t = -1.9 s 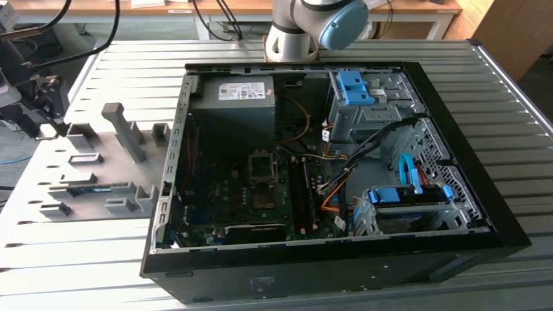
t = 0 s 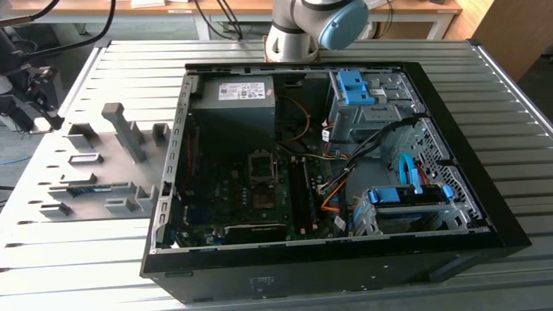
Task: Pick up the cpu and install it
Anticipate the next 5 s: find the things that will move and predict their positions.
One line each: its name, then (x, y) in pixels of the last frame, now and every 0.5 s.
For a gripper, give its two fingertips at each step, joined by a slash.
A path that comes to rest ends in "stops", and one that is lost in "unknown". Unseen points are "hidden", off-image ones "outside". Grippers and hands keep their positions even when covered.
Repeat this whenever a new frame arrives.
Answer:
square silver CPU chip: (41, 125) (38, 123) (35, 120) (33, 117) (30, 114) (27, 110) (24, 107) (21, 104) (18, 101) (15, 98) (12, 94)
gripper: (60, 129)/(36, 132) (58, 127)/(33, 129) (55, 124)/(30, 126) (53, 121)/(28, 124) (50, 118)/(25, 121) (48, 115)/(22, 118) (46, 113)/(20, 115) (44, 110)/(17, 113) (41, 107)/(14, 110) (37, 103)/(10, 106) (34, 99)/(6, 102)

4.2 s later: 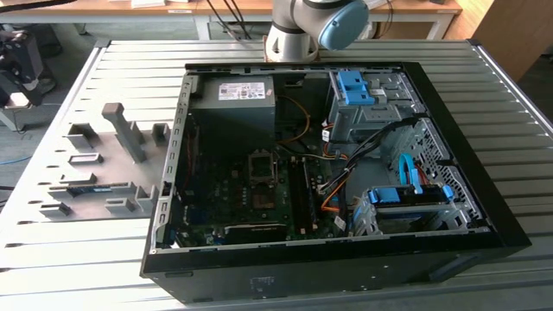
square silver CPU chip: (17, 100) (14, 96) (10, 92) (7, 89) (5, 86) (2, 83) (0, 79) (0, 77) hidden hidden hidden
gripper: (40, 106)/(13, 109) (36, 102)/(9, 104) (33, 98)/(5, 101) (30, 95)/(2, 97) (27, 92)/outside (25, 89)/outside (22, 86)/outside (19, 83)/outside (16, 80)/outside (14, 76)/outside (12, 74)/outside

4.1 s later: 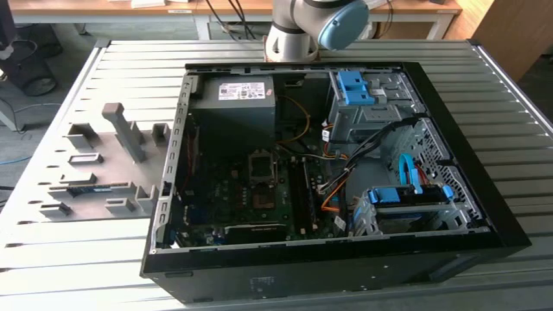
square silver CPU chip: hidden hidden hidden hidden hidden (5, 67) (16, 67) (27, 67) (37, 67) (46, 67) (58, 67)
gripper: (16, 79)/outside (13, 76)/outside (12, 74)/outside (12, 74)/outside (15, 74)/outside (26, 74)/outside (39, 73)/(9, 76) (49, 73)/(19, 75) (58, 73)/(29, 75) (68, 72)/(38, 75) (78, 72)/(49, 75)

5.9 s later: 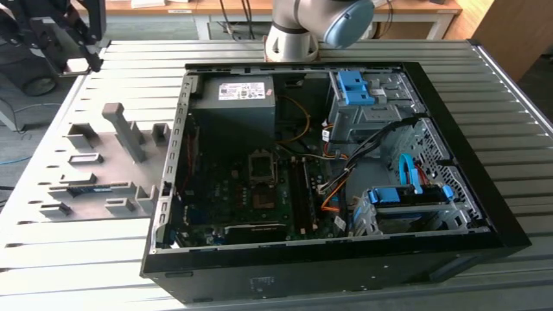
square silver CPU chip: (78, 66) (86, 66) (95, 66) (103, 66) (111, 66) (120, 66) (129, 66) (137, 66) (146, 66) (154, 66) (161, 66)
gripper: (96, 72)/(67, 74) (106, 71)/(77, 74) (113, 71)/(84, 74) (121, 71)/(92, 73) (130, 71)/(102, 73) (138, 71)/(110, 73) (146, 70)/(117, 73) (154, 70)/(126, 73) (163, 70)/(135, 72) (172, 70)/(144, 72) (180, 70)/(152, 72)

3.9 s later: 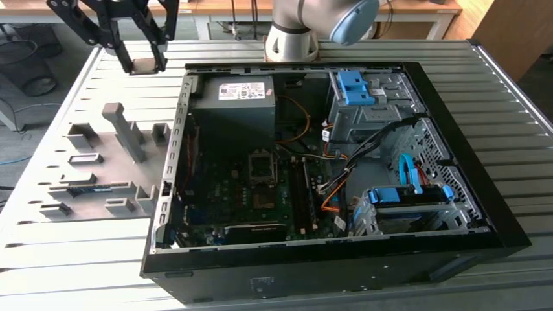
square silver CPU chip: (144, 66) (152, 66) (160, 66) (168, 66) (175, 66) (184, 66) (192, 66) (201, 66) (209, 66) (218, 66) (226, 66)
gripper: (161, 70)/(133, 72) (170, 70)/(142, 72) (178, 70)/(150, 72) (185, 69)/(158, 72) (192, 69)/(164, 72) (200, 69)/(172, 71) (208, 69)/(181, 71) (217, 69)/(190, 71) (225, 69)/(198, 71) (233, 69)/(206, 71) (241, 68)/(214, 71)

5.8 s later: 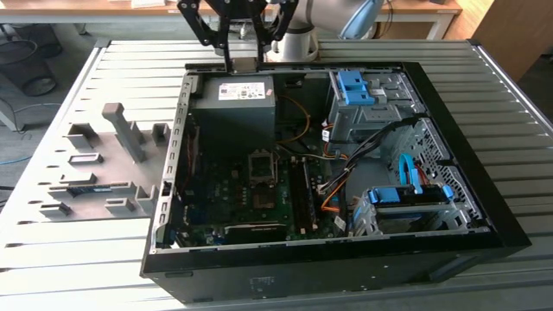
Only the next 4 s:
square silver CPU chip: (245, 66) (248, 66) (251, 66) (254, 66) (255, 72) (256, 74) (256, 74) (258, 78) (259, 82)
gripper: (258, 68)/(232, 71) (267, 68)/(241, 70) (268, 65)/(242, 67) (268, 69)/(242, 71) (269, 76)/(243, 77) (270, 76)/(244, 77) (270, 77)/(244, 78) (271, 83)/(245, 84) (273, 86)/(247, 87)

